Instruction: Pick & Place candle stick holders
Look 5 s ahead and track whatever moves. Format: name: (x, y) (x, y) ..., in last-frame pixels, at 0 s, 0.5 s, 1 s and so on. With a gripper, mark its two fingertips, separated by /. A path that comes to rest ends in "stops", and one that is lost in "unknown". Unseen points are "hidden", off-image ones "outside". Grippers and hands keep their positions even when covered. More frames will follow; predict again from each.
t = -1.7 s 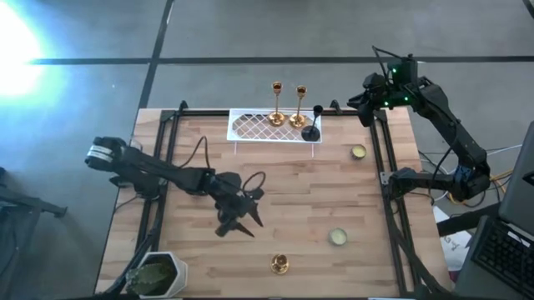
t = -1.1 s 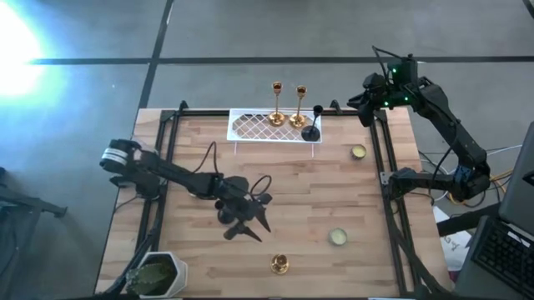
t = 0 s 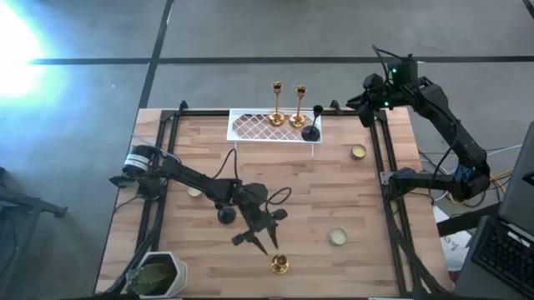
gold candlestick holder: (279, 264) (279, 264) (279, 264) (279, 260) (278, 248) (276, 237) (269, 170) (254, 119) (251, 107) stops
robot's left gripper: (278, 251)/(269, 257) (284, 254)/(275, 259) (286, 263)/(277, 269) (285, 267)/(279, 270) (283, 269)/(283, 269) (281, 243)/(280, 243) (271, 167)/(271, 168) (255, 106)/(255, 107) (245, 88)/(245, 89) (253, 91)/(254, 92) (255, 93)/(255, 93)

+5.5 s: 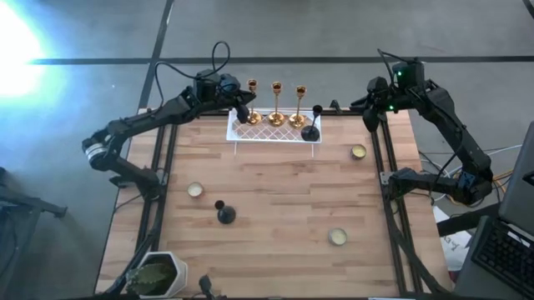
robot's left gripper: (254, 93)/(254, 93) (254, 95)/(254, 95) (253, 97)/(255, 101) (251, 97)/(255, 102) (243, 99)/(248, 106) (223, 119)/(226, 127) (215, 176)/(212, 185) (221, 197)/(217, 206) (226, 205)/(221, 213) (230, 207)/(227, 212) (235, 205)/(235, 206)

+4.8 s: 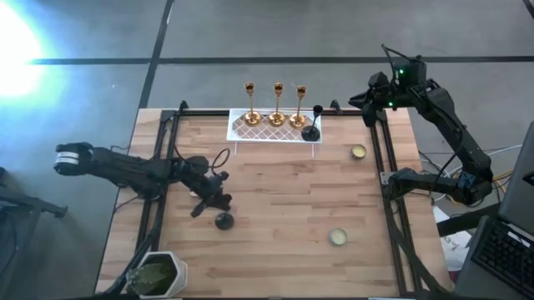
black candlestick holder: (224, 215) (242, 186) (242, 138) (240, 132) (239, 127) (237, 122) stops
robot's left gripper: (231, 209)/(230, 210) (245, 179)/(245, 179) (242, 125)/(242, 125) (240, 110)/(240, 111) (239, 111)/(239, 111) (239, 113)/(239, 113) (240, 114)/(241, 114) (239, 113)/(241, 117) (231, 113)/(236, 121) (211, 120)/(217, 131) (197, 152)/(202, 162)

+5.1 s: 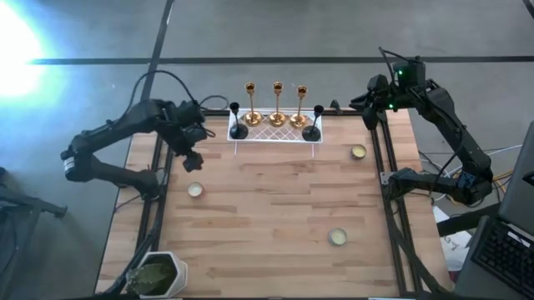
robot's left gripper: (195, 156)/(201, 167) (191, 172)/(198, 182) (183, 182)/(191, 192) (188, 174)/(198, 183) (190, 176)/(201, 185) (192, 184)/(204, 194) (196, 185)/(207, 195) (194, 186)/(203, 198) stops

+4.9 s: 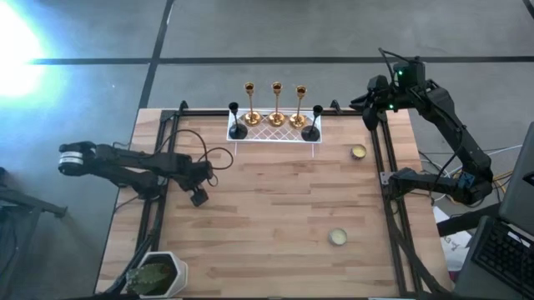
small pink candle tin: (195, 190) (196, 190) (206, 183) (215, 177) (214, 175) (234, 170) (246, 167) (245, 165) (245, 164) (245, 167) (249, 167)
robot's left gripper: (194, 187)/(201, 199) (201, 187)/(208, 199) (209, 182)/(214, 195) (219, 171)/(223, 185) (213, 167)/(218, 182) (233, 163)/(235, 179) (248, 156)/(248, 173) (246, 154)/(246, 172) (246, 154)/(246, 171) (248, 154)/(246, 172) (260, 163)/(245, 173)

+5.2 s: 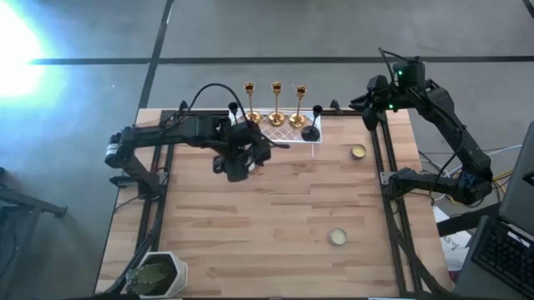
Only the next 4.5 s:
small pink candle tin: (251, 167) (259, 155) (260, 147) (262, 140) (263, 133) (264, 132) (265, 131) stops
robot's left gripper: (262, 164)/(246, 169) (265, 153)/(249, 158) (267, 144)/(251, 150) (264, 142)/(247, 145) (266, 140)/(249, 142) (272, 141)/(255, 142) (270, 135)/(254, 137) (270, 135)/(254, 137) (269, 131)/(254, 135) (268, 130)/(253, 134)

